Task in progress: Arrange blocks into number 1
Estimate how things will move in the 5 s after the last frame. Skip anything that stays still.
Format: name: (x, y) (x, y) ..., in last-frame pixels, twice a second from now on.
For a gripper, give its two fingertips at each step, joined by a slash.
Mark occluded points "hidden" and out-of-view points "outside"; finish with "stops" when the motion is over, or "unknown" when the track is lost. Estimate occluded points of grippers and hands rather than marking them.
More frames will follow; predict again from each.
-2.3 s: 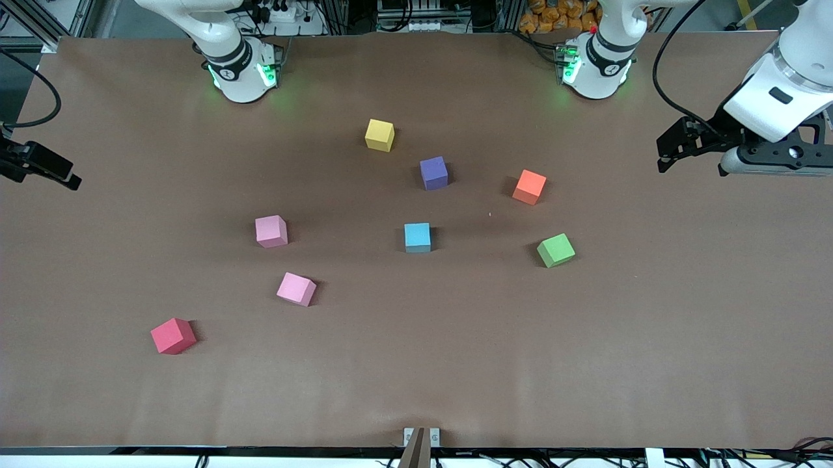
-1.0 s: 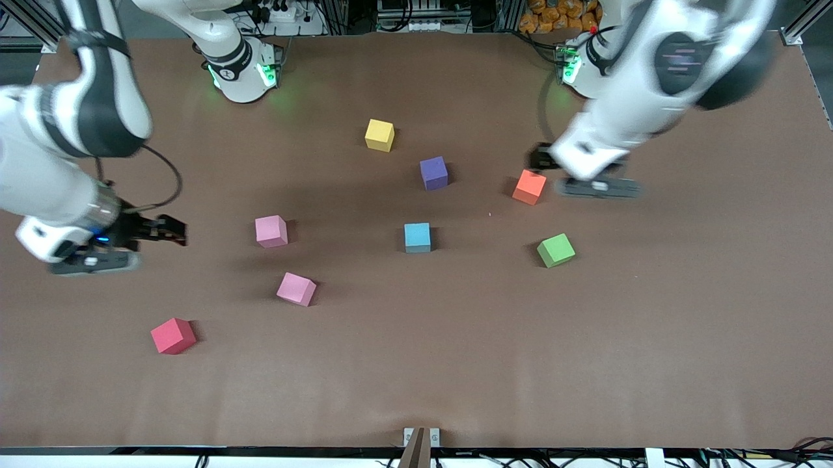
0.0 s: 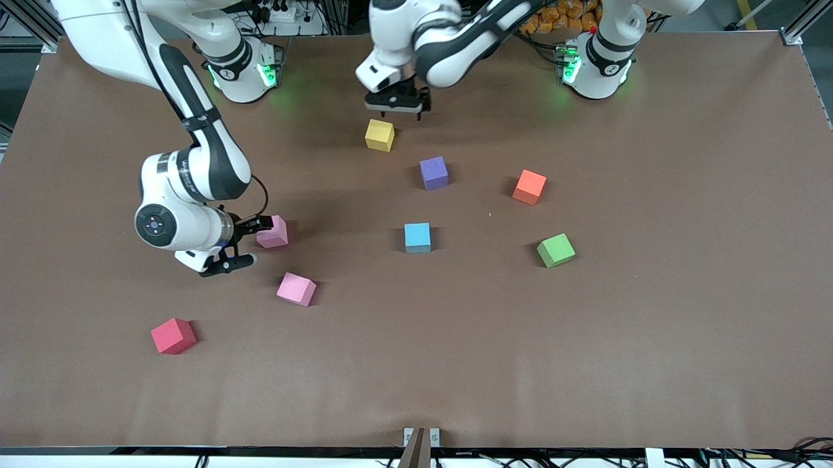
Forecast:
yellow cube: (380, 135) (380, 135) (380, 135) (379, 136) (377, 152) (373, 172) stops
pink cube: (271, 231) (271, 231) (271, 231) (269, 232) (258, 239) (248, 245) (248, 245) (253, 245) (257, 244) (287, 237) (321, 229)
robot's left gripper: (385, 113)/(418, 115) (366, 130)/(397, 132) (365, 129)/(396, 131) (367, 132)/(392, 133) (365, 140)/(387, 140) (363, 174)/(384, 172) (358, 170)/(379, 170) (358, 170)/(381, 170) (352, 169)/(384, 168) (371, 183)/(405, 176) (410, 178)/(443, 171)
robot's right gripper: (235, 235)/(267, 226) (246, 234)/(278, 225) (254, 236)/(285, 227) (255, 236)/(283, 228) (246, 240)/(268, 236) (228, 250)/(251, 247) (237, 245)/(261, 247) (240, 244)/(264, 247) (243, 243)/(266, 246) (252, 241)/(275, 244) (303, 229)/(327, 231)

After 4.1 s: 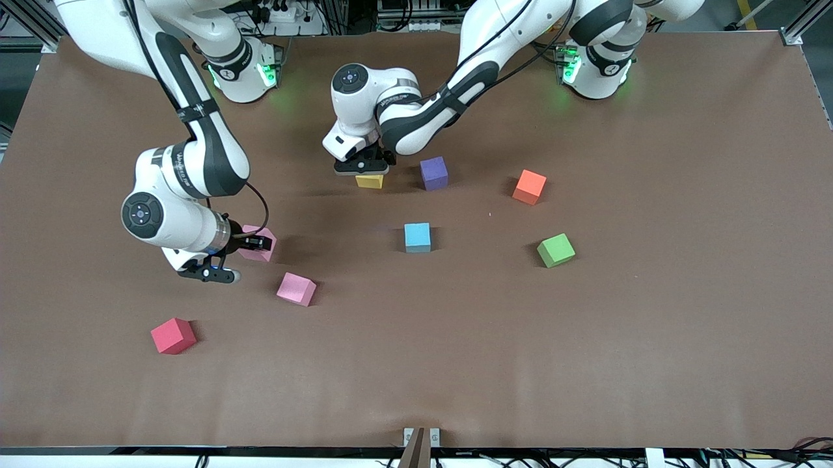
pink cube: (258, 244) (292, 236) (326, 228) (350, 217) (362, 203) (367, 195) stops
purple cube: (433, 173) (433, 173) (433, 173) (434, 173) (435, 174) (435, 175) hidden hidden hidden hidden (376, 140)
robot's left gripper: (351, 169)/(383, 168) (378, 184)/(412, 177) (414, 176)/(447, 169) (422, 168)/(454, 159) (417, 170)/(448, 160) (418, 170)/(448, 160) (418, 175)/(448, 165) (423, 175)/(442, 169) (399, 140)/(419, 137) (373, 117)/(393, 117) (366, 134)/(385, 133)
robot's right gripper: (243, 243)/(267, 246) (255, 240)/(279, 243) (312, 226)/(336, 229) (341, 214)/(365, 215) (355, 197)/(378, 198) (354, 191)/(378, 192) (324, 210)/(357, 213) (283, 250)/(315, 259) (258, 288)/(288, 301) (271, 287)/(302, 298) (273, 286)/(304, 296)

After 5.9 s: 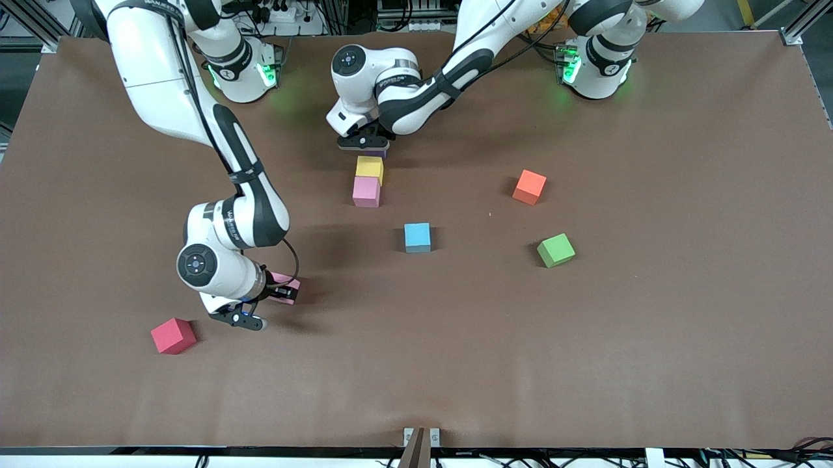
pink cube: (282, 289) (263, 285) (239, 268) (237, 254) (243, 251) (251, 250) (267, 247) (309, 235) (356, 221) (362, 214) (365, 210)
robot's left gripper: (365, 140)/(384, 141) (365, 145)/(384, 145) (363, 146)/(383, 146) (364, 150)/(383, 149) (359, 149)/(389, 149) (354, 146)/(385, 146) (376, 176)/(410, 170) (423, 236)/(459, 227) (404, 230)/(439, 224) (419, 244)/(454, 239) (421, 241)/(457, 236)
robot's right gripper: (268, 289)/(290, 295) (247, 287)/(269, 292) (221, 269)/(244, 273) (224, 255)/(247, 259) (230, 254)/(253, 257) (238, 252)/(260, 256) (250, 250)/(272, 253) (297, 239)/(320, 238) (344, 223)/(367, 223) (352, 216)/(374, 217) (352, 213)/(378, 214)

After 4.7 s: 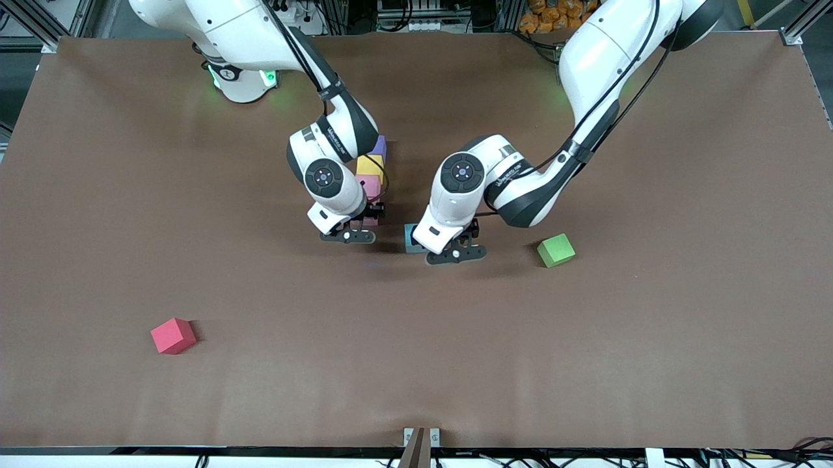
light blue cube: (418, 237) (418, 237) (418, 237) (418, 237) (418, 237) (418, 237) hidden hidden hidden hidden (379, 119)
robot's left gripper: (423, 244)/(459, 239) (421, 240)/(456, 236) (412, 231)/(447, 227) (404, 226)/(439, 223) (402, 233)/(436, 228) (402, 238)/(435, 232) (400, 239)/(433, 233) (408, 243)/(429, 239) (406, 229)/(428, 225) (384, 176)/(405, 171) (368, 114)/(388, 111)
robot's right gripper: (354, 214)/(375, 215) (346, 213)/(378, 214) (295, 226)/(330, 230) (216, 265)/(255, 268) (151, 265)/(198, 264) (112, 220)/(162, 229) (79, 177)/(131, 189) (63, 172)/(115, 184) (60, 173)/(112, 183) (50, 181)/(101, 187) (62, 192)/(111, 197)

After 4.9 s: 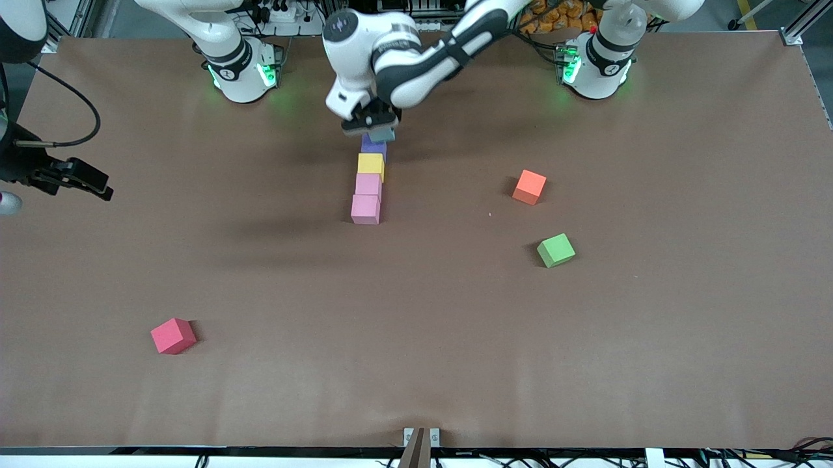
light blue cube: (380, 127) (377, 100) (379, 106) (380, 114) (378, 122) (377, 125) stops
robot's left gripper: (370, 131)/(390, 127) (367, 101)/(387, 99) (367, 105)/(387, 106) (371, 114)/(390, 115) (367, 120)/(387, 121) (366, 126)/(385, 126) (366, 128)/(386, 128) (363, 132)/(385, 132) (357, 126)/(388, 126) (359, 133)/(392, 130) (435, 227)/(474, 218)
robot's right gripper: (59, 190)/(109, 196) (64, 193)/(113, 198) (66, 193)/(115, 198) (65, 194)/(114, 199) (64, 196)/(113, 201) (64, 197)/(113, 202) (64, 197)/(113, 202) (63, 198)/(112, 204) (60, 197)/(108, 205) (52, 192)/(101, 201) (38, 188)/(88, 197)

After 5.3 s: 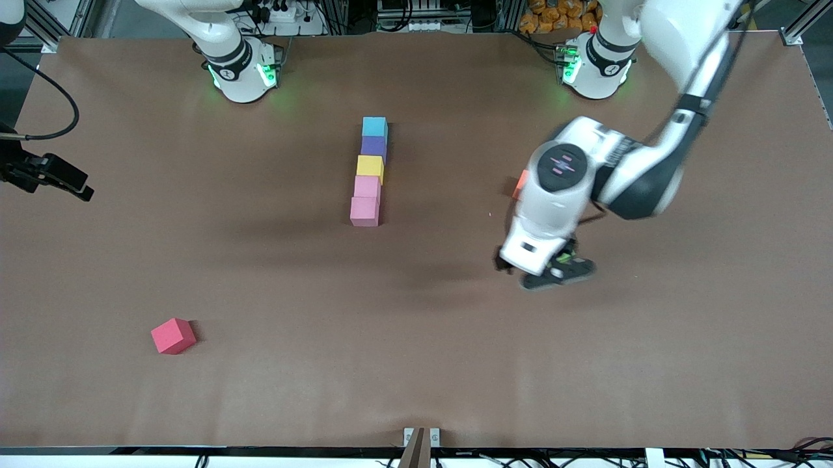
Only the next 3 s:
robot's left gripper: (510, 271)/(551, 260) (548, 262)/(592, 253) (586, 232)/(633, 226) (634, 193)/(684, 187) (667, 175)/(725, 176) (678, 152)/(738, 154) (673, 152)/(733, 155)

